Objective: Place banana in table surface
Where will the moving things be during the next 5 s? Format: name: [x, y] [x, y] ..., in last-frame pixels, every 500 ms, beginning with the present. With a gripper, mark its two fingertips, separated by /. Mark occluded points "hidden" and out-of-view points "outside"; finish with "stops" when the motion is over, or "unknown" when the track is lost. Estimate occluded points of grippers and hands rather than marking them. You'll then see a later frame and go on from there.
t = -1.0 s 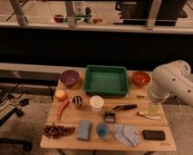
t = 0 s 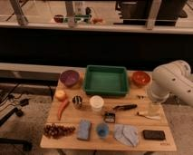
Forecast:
robot's right gripper: [151, 113]/[146, 91] [151, 113]/[146, 91] [151, 113]/[146, 91] [151, 113]/[146, 91] [151, 113]/[146, 91] [151, 113]/[146, 91] [150, 112]/[146, 90] [150, 112]/[147, 91] [154, 115]/[151, 94] [155, 115]/[152, 95] [153, 120]/[150, 101]

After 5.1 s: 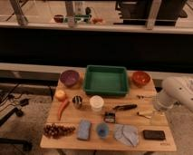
yellow banana: [149, 115] [149, 115] [149, 115] [149, 115] [150, 114] [151, 112] [153, 110] [155, 107] [155, 106] [154, 109] [154, 109]
robot's right gripper: [153, 122]/[150, 103] [154, 123]/[152, 104] [156, 125]/[155, 106] [157, 124]/[156, 105] [155, 118]/[154, 109] [154, 115]/[154, 113] [157, 113]/[157, 111] [164, 107]/[164, 104] [161, 107]/[161, 105] [160, 109]/[160, 107] [160, 114]/[160, 102]

